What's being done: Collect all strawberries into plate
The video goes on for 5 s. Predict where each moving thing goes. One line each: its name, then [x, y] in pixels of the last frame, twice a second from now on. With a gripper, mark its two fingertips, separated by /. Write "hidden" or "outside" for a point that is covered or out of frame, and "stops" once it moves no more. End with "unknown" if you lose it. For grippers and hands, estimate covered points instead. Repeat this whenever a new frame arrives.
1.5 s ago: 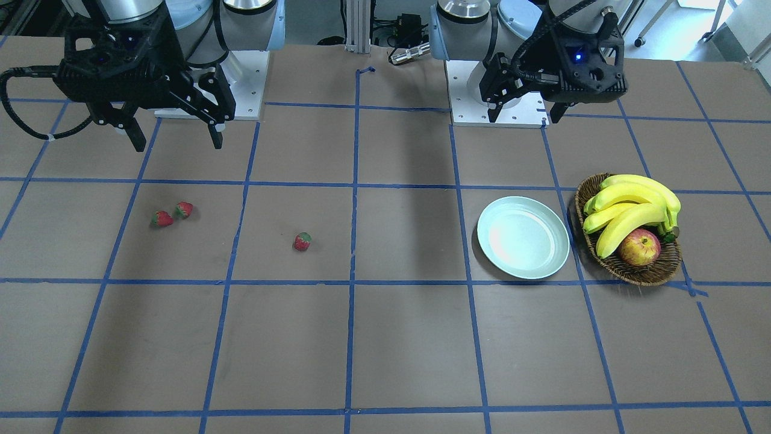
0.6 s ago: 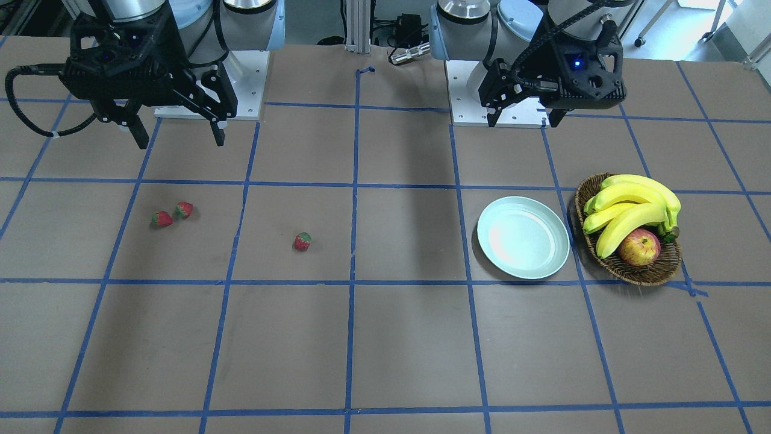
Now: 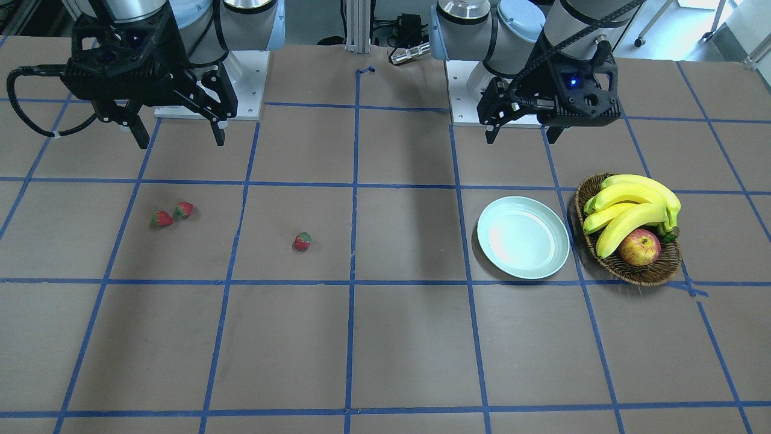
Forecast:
red strawberry: [302, 241] [302, 241] [302, 241] [302, 241] [302, 241] [302, 241] [302, 241] [302, 241] [336, 240] [368, 241] [389, 246]
robot's right gripper: [220, 142]/[150, 145] [220, 140]/[151, 142] [220, 137]/[151, 139] [239, 167]/[174, 166] [303, 230]/[251, 225] [314, 250]/[271, 245] [310, 248]/[282, 244] [311, 244]/[298, 243] [340, 245]/[327, 244] [391, 246]/[378, 245] [405, 250]/[391, 249]

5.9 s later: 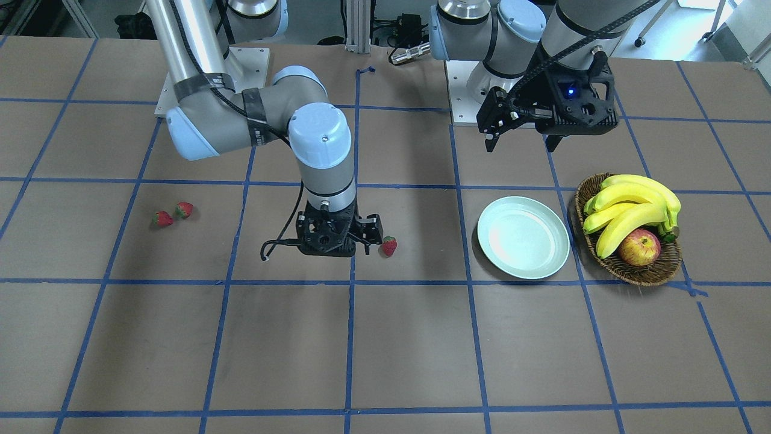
red strawberry: [183, 210] [183, 210] [183, 210] [183, 210] [183, 210] [186, 210] [256, 213] [327, 216] [382, 220] [397, 226] [411, 231]
robot's right gripper: [364, 250]/[320, 248] [283, 238]/[236, 239] [230, 224]/[184, 220] [210, 214]/[170, 204] [200, 212]/[167, 203] [189, 213]/[176, 209] [222, 224]/[208, 221] [340, 219]/[327, 218] [415, 222]/[401, 222] [420, 226]/[406, 225] [427, 225]/[390, 224]

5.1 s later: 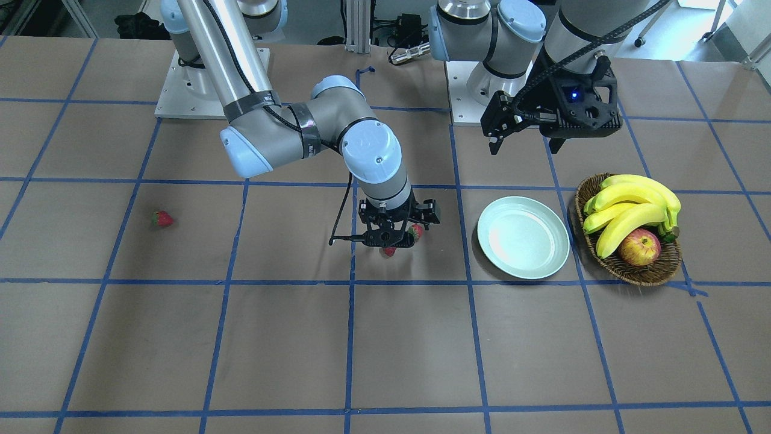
red strawberry: [161, 219] hidden hidden hidden [164, 220] [180, 221] [197, 221] [257, 222] [340, 223] [393, 230] [407, 245]
robot's right gripper: [425, 225]/[385, 224] [368, 237]/[324, 235] [277, 235]/[231, 237] [195, 226]/[149, 230] [185, 218]/[142, 222] [179, 220]/[153, 222] [184, 222]/[167, 222] [278, 224]/[261, 221] [365, 221]/[349, 217] [406, 236]/[389, 234] [413, 246]/[396, 243]

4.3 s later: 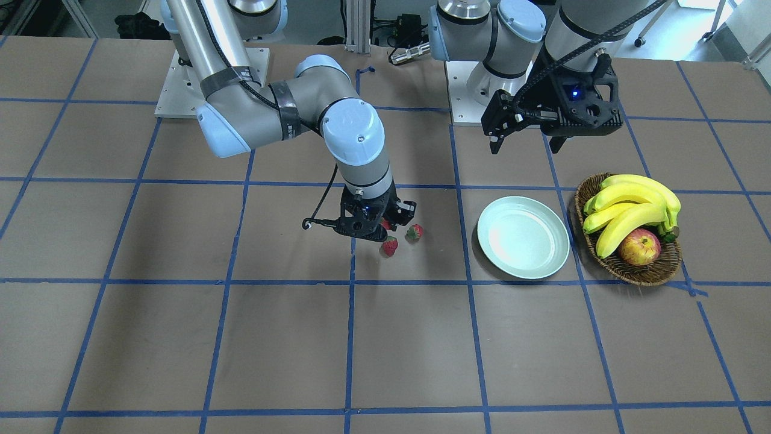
red strawberry: [385, 223] [401, 239] [408, 246] [409, 249] [412, 255] [416, 262] stops
robot's left gripper: [550, 150]/[495, 151] [549, 151]/[495, 152] [549, 151]/[494, 152] [549, 151]/[494, 152] [550, 152]/[496, 153] [558, 156]/[503, 160] [548, 168]/[495, 171] [516, 213]/[468, 215] [476, 249]/[430, 247] [451, 265]/[408, 260] [443, 271]/[402, 266]
robot's right gripper: [392, 226]/[375, 223] [414, 245]/[396, 242] [411, 246]/[395, 243] [415, 245]/[395, 241] [424, 241]/[385, 235] [400, 226]/[356, 221] [301, 204]/[248, 202] [209, 167]/[145, 166] [191, 143]/[121, 142] [199, 121]/[130, 120] [211, 124]/[144, 124]

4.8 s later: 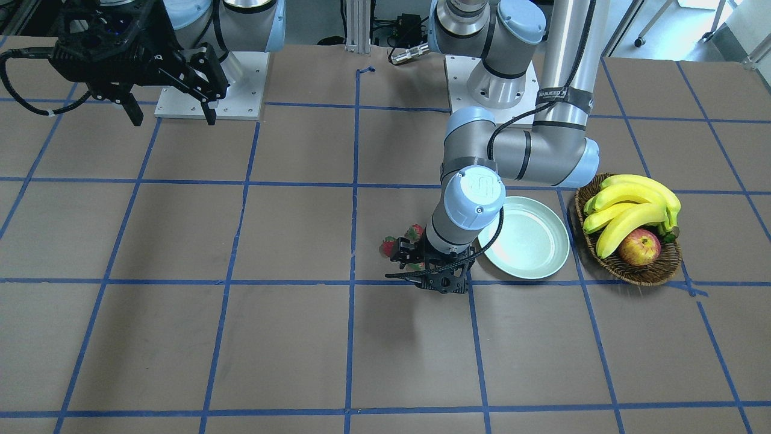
red strawberry: [416, 262] hidden hidden hidden hidden hidden hidden hidden hidden [542, 228] [542, 228]
robot's left gripper: [444, 270]/[403, 265] [441, 269]/[403, 264] [433, 265]/[408, 261] [429, 265]/[415, 263] [467, 268]/[452, 266] [532, 260]/[517, 259] [558, 245]/[545, 243] [558, 239]/[531, 237] [527, 243]/[484, 243] [458, 231]/[414, 228] [441, 236]/[401, 225]

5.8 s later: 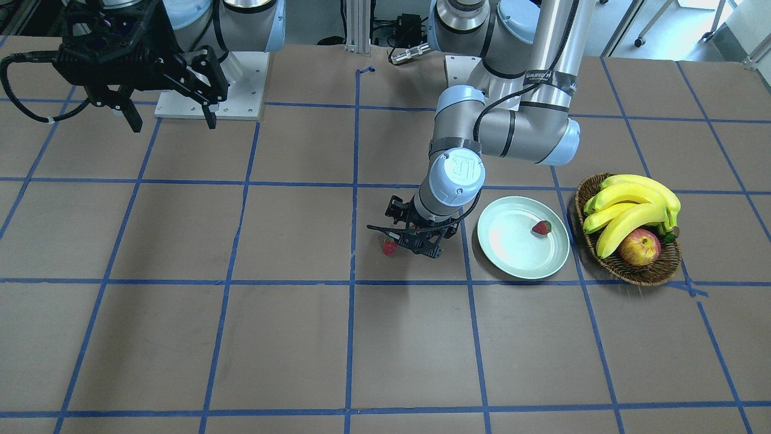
red strawberry: hidden hidden hidden hidden [511, 247] [527, 242] hidden [531, 241] stops
robot's left gripper: [430, 233]/[396, 220] [417, 234]/[404, 230] [424, 243]/[411, 238] [486, 252]/[472, 247] [531, 248]/[517, 244] [545, 244]/[519, 237] [541, 246]/[498, 237] [470, 245]/[427, 243] [417, 247]/[374, 245] [407, 241]/[366, 239] [405, 240]/[367, 238]

